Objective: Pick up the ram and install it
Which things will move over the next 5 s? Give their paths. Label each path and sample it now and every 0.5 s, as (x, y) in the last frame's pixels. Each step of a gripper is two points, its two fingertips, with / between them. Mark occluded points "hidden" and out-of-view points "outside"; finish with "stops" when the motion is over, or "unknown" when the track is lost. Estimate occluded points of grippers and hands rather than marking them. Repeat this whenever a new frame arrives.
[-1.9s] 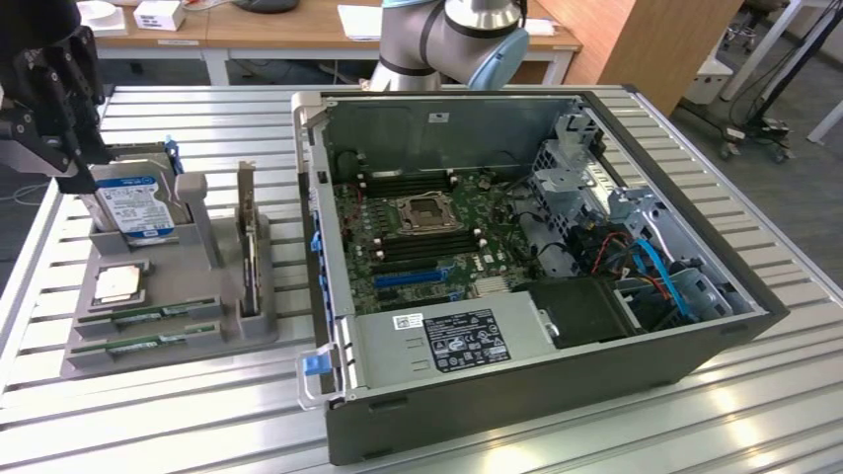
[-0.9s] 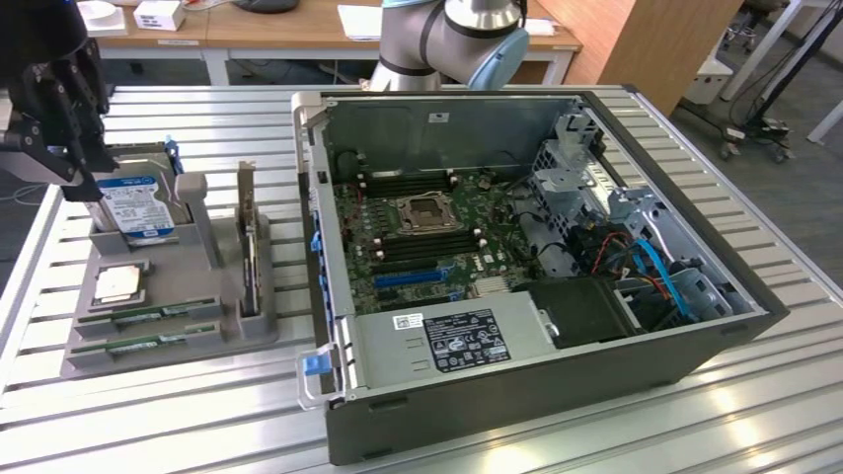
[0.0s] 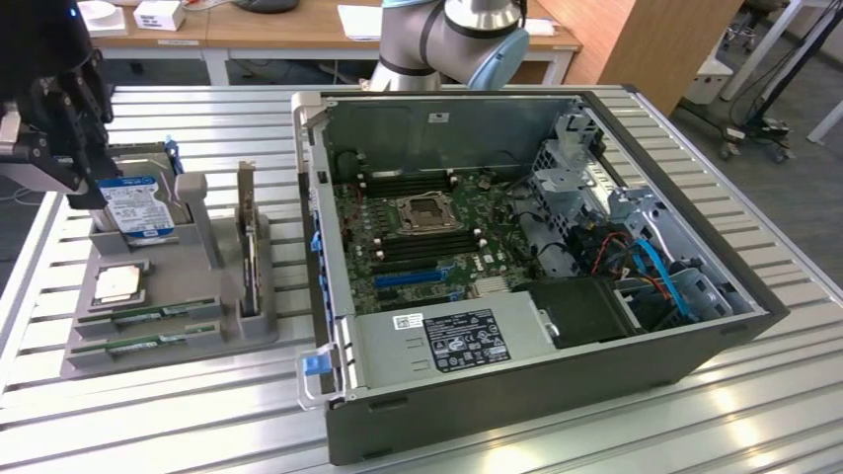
gripper: (105, 178)/(92, 204) (107, 183)/(95, 210) (110, 189)/(99, 215) (113, 194)/(102, 221) (115, 199)/(104, 225) (118, 204)/(107, 230) (120, 208)/(109, 234) (122, 212)/(111, 238) (124, 216)/(114, 241) (126, 219)/(116, 245) (127, 222)/(117, 248)

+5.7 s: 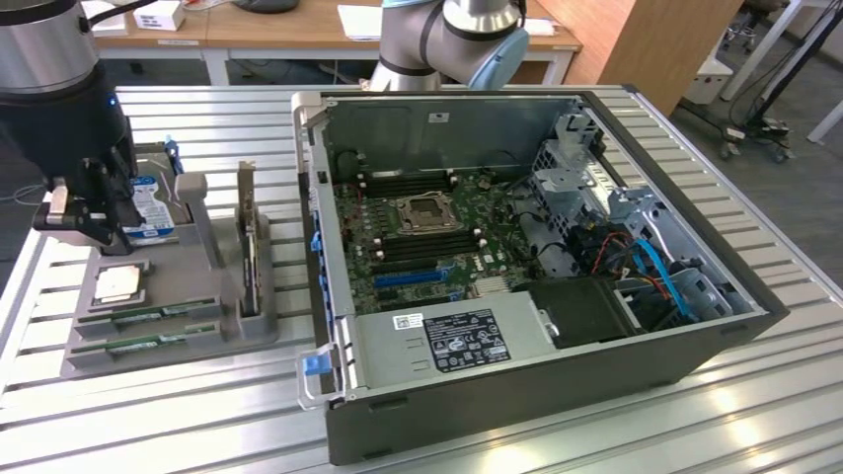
gripper: (129, 225)/(119, 251) (129, 225)/(119, 251) (129, 225)/(119, 251) (128, 229)/(118, 255) (127, 231)/(117, 258) (126, 235)/(116, 262) (125, 240)/(115, 267) (124, 245)/(114, 273) (127, 253)/(117, 281) (130, 259)/(120, 286) (132, 262)/(122, 289)

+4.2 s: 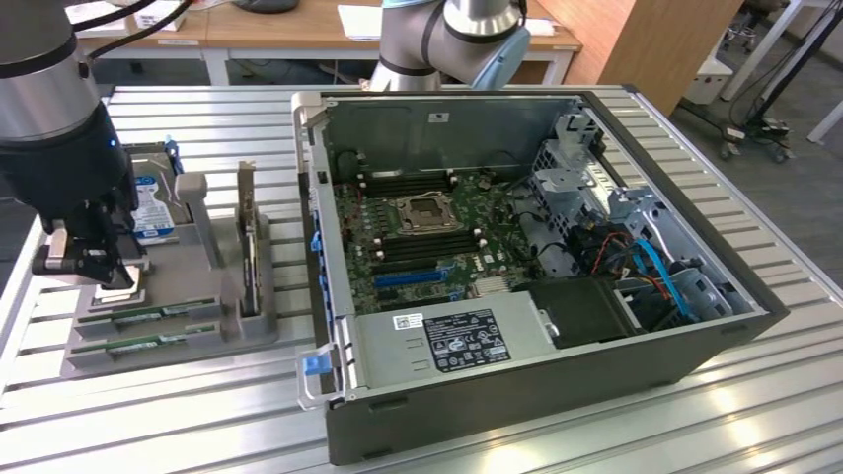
gripper: (129, 256)/(119, 284) (131, 260)/(121, 288) (133, 263)/(123, 291) (134, 265)/(124, 293) (134, 266)/(125, 293) (133, 270)/(124, 297) (132, 275)/(122, 303) stops

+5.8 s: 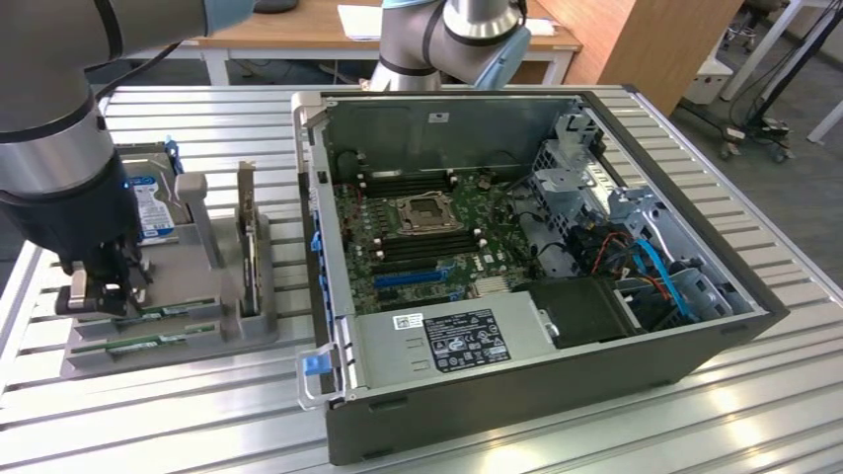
gripper: (135, 286)/(129, 314) (137, 289)/(131, 317) (139, 292)/(133, 320) (139, 294)/(134, 322) (139, 296)/(133, 324) (138, 299)/(133, 327) (139, 300)/(134, 328) (142, 304)/(137, 332) (145, 309)/(139, 337) stops

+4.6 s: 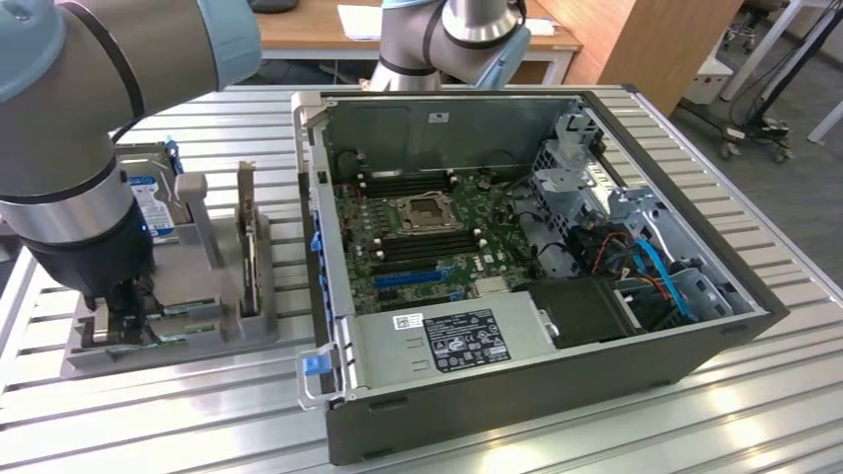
gripper: (147, 313)/(142, 340) (148, 315)/(143, 342) (149, 317)/(145, 344) (150, 318)/(145, 345) (153, 318)/(148, 345) (158, 317)/(154, 344) (161, 317)/(158, 344) stops

